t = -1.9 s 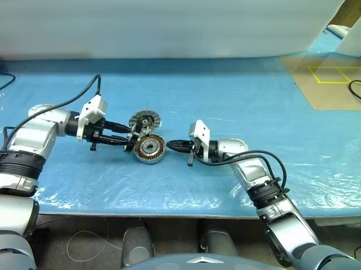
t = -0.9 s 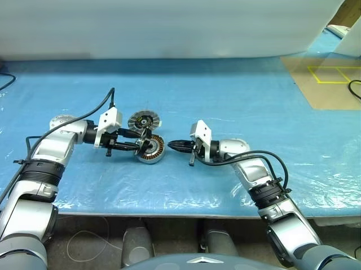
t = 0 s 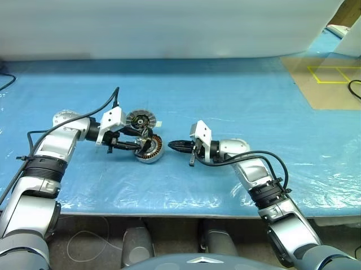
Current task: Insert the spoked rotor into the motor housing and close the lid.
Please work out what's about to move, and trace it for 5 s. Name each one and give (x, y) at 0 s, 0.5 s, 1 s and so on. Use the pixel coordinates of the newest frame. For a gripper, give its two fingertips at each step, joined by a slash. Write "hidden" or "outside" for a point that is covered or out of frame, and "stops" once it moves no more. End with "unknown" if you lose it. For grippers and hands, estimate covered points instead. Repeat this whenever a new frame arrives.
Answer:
left gripper: (144, 134)/(143, 147) (145, 133)/(145, 150) (146, 131)/(146, 148) (148, 132)/(148, 137) (154, 128)/(154, 129) (156, 128)/(156, 130) (156, 128)/(156, 130) (153, 130)/(153, 136) (151, 132)/(150, 142) (150, 134)/(150, 145) (151, 136)/(150, 144)

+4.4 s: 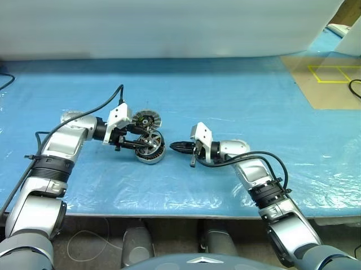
left gripper: (150, 133)/(149, 145) (150, 136)/(150, 144) (151, 138)/(151, 143) (151, 142)/(151, 143) (147, 144)/(147, 145) (142, 146)/(143, 147) (126, 142)/(127, 144) (118, 130)/(118, 132) (126, 113)/(126, 115) (138, 112)/(139, 113) (150, 118)/(150, 119)
right gripper: (170, 145)/(170, 147) (169, 145)/(169, 147) (169, 145)/(169, 146) (168, 144)/(168, 146) (165, 142)/(165, 144) stops

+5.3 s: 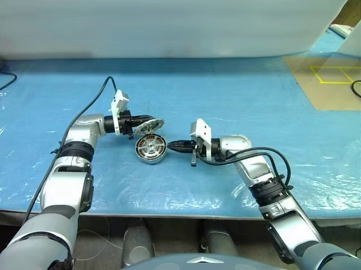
round motor housing: (151, 148) (151, 148) (151, 148) (149, 149) (148, 150) (146, 150) (145, 151) (143, 150) stops
round silver lid: (149, 127) (152, 142) (153, 145) (151, 145) (149, 145) (147, 146) (145, 147) (143, 147) stops
left gripper: (155, 117)/(155, 119) (157, 135)/(157, 137) (157, 148)/(157, 150) (152, 147)/(152, 149) (142, 148)/(143, 150) (135, 151)/(135, 153) (129, 155)/(130, 156) (125, 154)/(125, 156) (123, 151)/(123, 153) (122, 155)/(122, 156) (122, 155)/(122, 156)
right gripper: (166, 145)/(166, 146) (168, 146)/(168, 148) (168, 146)/(168, 148) (162, 138)/(161, 145) (156, 128)/(149, 150) (151, 132)/(146, 152) (146, 135)/(141, 153) (143, 135)/(139, 153) (141, 135)/(137, 153) stops

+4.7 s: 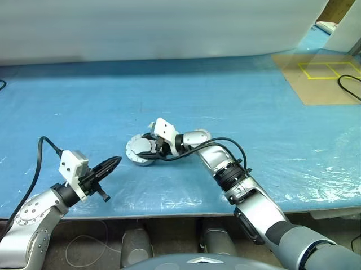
round motor housing: (141, 151) (142, 151) (143, 151) (144, 151) (145, 151) (146, 151) (148, 151) (151, 152) stops
round silver lid: (141, 148) (142, 148) (143, 148) (144, 148) (145, 148) (146, 148) (148, 148) (151, 149) stops
left gripper: (121, 157)/(121, 159) (122, 153)/(123, 155) (126, 150)/(127, 151) (130, 147)/(131, 148) (133, 144)/(134, 146) (134, 144)/(135, 146) (137, 144)/(137, 146) (140, 144)/(140, 146) stops
right gripper: (141, 137)/(136, 155) (141, 137)/(136, 155) (142, 137)/(137, 155) (143, 137)/(138, 155) (143, 137)/(138, 155) (145, 136)/(139, 155) (149, 133)/(142, 154) (153, 132)/(147, 152) (156, 132)/(150, 152) (159, 133)/(153, 152) (163, 136)/(155, 152)

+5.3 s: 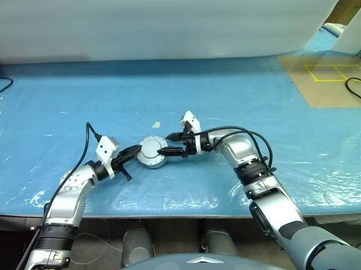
round motor housing: (152, 153) (154, 153) (155, 153) (154, 150) (153, 146) (152, 137) (151, 132) (147, 133) (145, 135) (145, 135) (142, 130)
round silver lid: (152, 150) (154, 150) (155, 150) (154, 146) (153, 143) (151, 133) (150, 129) (147, 130) (144, 132) (145, 133) (142, 128)
left gripper: (142, 145)/(142, 147) (143, 146)/(143, 148) (143, 147)/(144, 148) (140, 146)/(141, 148) (137, 146)/(138, 148) (132, 142)/(132, 144) (132, 135)/(132, 138) (141, 131)/(141, 141) (145, 128)/(144, 140) (145, 126)/(144, 139) (141, 121)/(140, 135)
right gripper: (165, 138)/(157, 151) (164, 146)/(158, 150) (163, 151)/(159, 147) (164, 147)/(160, 142) (164, 143)/(161, 137) (164, 135)/(161, 127) (163, 131)/(160, 123) (159, 132)/(157, 124) (157, 133)/(155, 125) (157, 132)/(154, 125) (158, 126)/(155, 116)

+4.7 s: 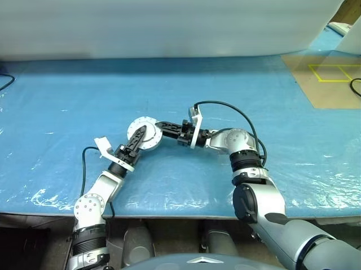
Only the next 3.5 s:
round motor housing: (145, 134) (140, 127) (105, 129) (88, 128) (88, 124) (86, 125) (84, 126) (82, 127)
round silver lid: (145, 133) (140, 125) (105, 127) (87, 125) (87, 121) (85, 122) (83, 123) (82, 124)
left gripper: (146, 125)/(144, 139) (138, 118)/(137, 132) (102, 120)/(103, 133) (85, 118)/(87, 130) (85, 114)/(87, 126) (94, 112)/(102, 122) (102, 111)/(117, 118) (117, 115)/(136, 123)
right gripper: (157, 132)/(155, 124) (158, 121)/(156, 110) (157, 119)/(156, 107) (155, 120)/(153, 108) (155, 120)/(153, 109) (161, 116)/(155, 113) (167, 112)/(158, 116) (173, 110)/(161, 120)

